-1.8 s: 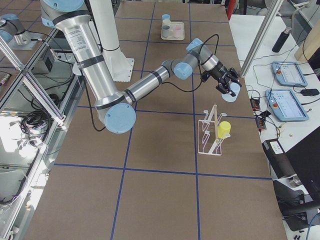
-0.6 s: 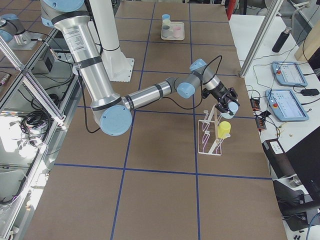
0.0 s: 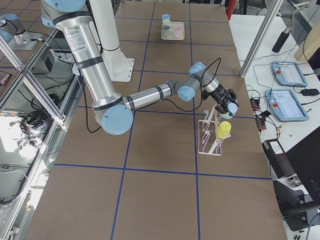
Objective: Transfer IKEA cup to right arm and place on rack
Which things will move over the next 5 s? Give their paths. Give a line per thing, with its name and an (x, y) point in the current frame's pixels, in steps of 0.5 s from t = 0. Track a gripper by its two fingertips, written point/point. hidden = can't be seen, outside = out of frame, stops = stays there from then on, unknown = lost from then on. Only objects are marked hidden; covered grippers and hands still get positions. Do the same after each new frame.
pale blue cup: (230, 112) (227, 115) (225, 117) stops
robot's left gripper: outside/(184, 3) outside/(184, 3) outside/(184, 3) outside/(184, 4) (188, 0)/(184, 5) (187, 3)/(184, 7) (185, 12)/(183, 16) (182, 16)/(181, 21) (180, 21)/(179, 25) (179, 24)/(178, 28) (178, 26)/(178, 28)
robot's right gripper: (232, 115)/(237, 107) (229, 118)/(235, 110) (226, 118)/(233, 107) (227, 111)/(235, 100) (218, 95)/(231, 86) (204, 76)/(216, 77) (192, 59)/(202, 63) (182, 55)/(191, 61) (179, 55)/(189, 61) stops

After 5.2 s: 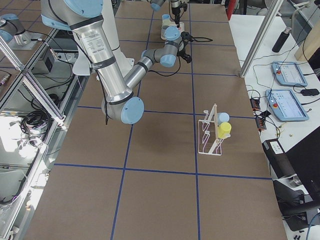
pink cup: (177, 32) (180, 28) (183, 24) (187, 20) (182, 25) (175, 30) (172, 33) (172, 36) (171, 37) stops
robot's left gripper: (178, 26)/(178, 27) (178, 26)/(178, 26) (182, 21)/(182, 21) (186, 15)/(186, 15) (182, 19)/(182, 19) (174, 28)/(174, 28) (173, 31)/(173, 31) (172, 33)/(172, 33) (171, 34)/(171, 34) stops
robot's right gripper: (178, 56)/(188, 62) (178, 56)/(187, 62) (175, 55)/(185, 60) (172, 53)/(183, 56) (171, 50)/(180, 54) (168, 48)/(179, 52) (166, 47)/(177, 51) (164, 43)/(175, 47) stops

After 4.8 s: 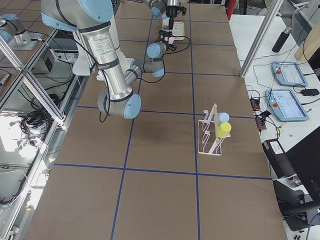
pink cup: (170, 38) (170, 39) (171, 40) (171, 41) (180, 51) (191, 61) (207, 68) (222, 75) (234, 86) (240, 104) (242, 119)
robot's left gripper: (170, 36)/(170, 36) (170, 36)/(170, 36) (170, 36)/(170, 35) (173, 33)/(173, 31) (180, 30)/(180, 31) (187, 18)/(185, 24) (188, 10)/(185, 16) stops
robot's right gripper: (164, 42)/(174, 45) (165, 42)/(173, 45) (165, 42)/(173, 45) (166, 44)/(173, 47) (172, 55)/(180, 57) (188, 65)/(196, 65) (203, 68)/(212, 64) (221, 79)/(230, 72) (236, 92)/(244, 83) (243, 114)/(250, 104) (246, 130)/(252, 120)

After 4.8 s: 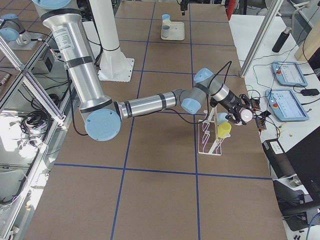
pink cup: (243, 116) (240, 124) (237, 131) (236, 133) (234, 134) (233, 135) (232, 137) (231, 138) stops
robot's right gripper: (246, 127)/(252, 117) (244, 133)/(250, 123) (239, 138)/(245, 129) (237, 140)/(243, 130) (236, 141)/(242, 131) (235, 141)/(241, 132) (234, 143)/(240, 133) stops

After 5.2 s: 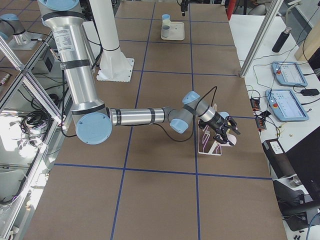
robot's left gripper: (186, 11)/(183, 16) (186, 11)/(183, 16) (186, 11)/(183, 16) (186, 11)/(183, 16) (186, 11)/(183, 16) (186, 11)/(183, 16) (181, 11)/(178, 15) (174, 9)/(171, 14) (170, 11)/(167, 15) (169, 12)/(166, 16) (168, 14)/(167, 16)
robot's right gripper: (233, 145)/(238, 134) (232, 144)/(238, 134) (233, 142)/(239, 131) (234, 133)/(240, 121) (230, 121)/(239, 107) (214, 113)/(228, 105) (202, 95)/(216, 98) (194, 82)/(204, 90) (187, 82)/(195, 91) (186, 83)/(194, 93) (186, 84)/(194, 94)

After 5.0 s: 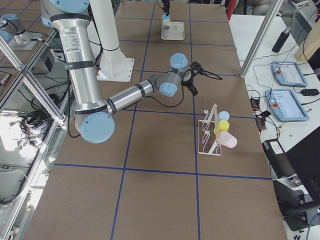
blue cup: (166, 19) (166, 19) (166, 18) (172, 13) (179, 7) (183, 7) (180, 13) (178, 19) (176, 24) (174, 27) (172, 30)
robot's left gripper: (168, 13)/(166, 16) (168, 15)/(167, 16) (166, 15)/(166, 16) (170, 11)/(170, 11) (181, 2)/(181, 2) outside (185, 6)/(185, 6) (181, 15)/(181, 15) (177, 21)/(177, 21) (175, 24)/(175, 24) (172, 27)/(172, 27)
robot's right gripper: (186, 84)/(194, 94) (186, 85)/(194, 94) (186, 84)/(194, 94) (184, 78)/(193, 87) (182, 68)/(191, 75) (179, 60)/(188, 66) (176, 50)/(186, 57) (172, 50)/(181, 55) (166, 46)/(176, 50) (163, 43)/(174, 47) (162, 40)/(173, 45)

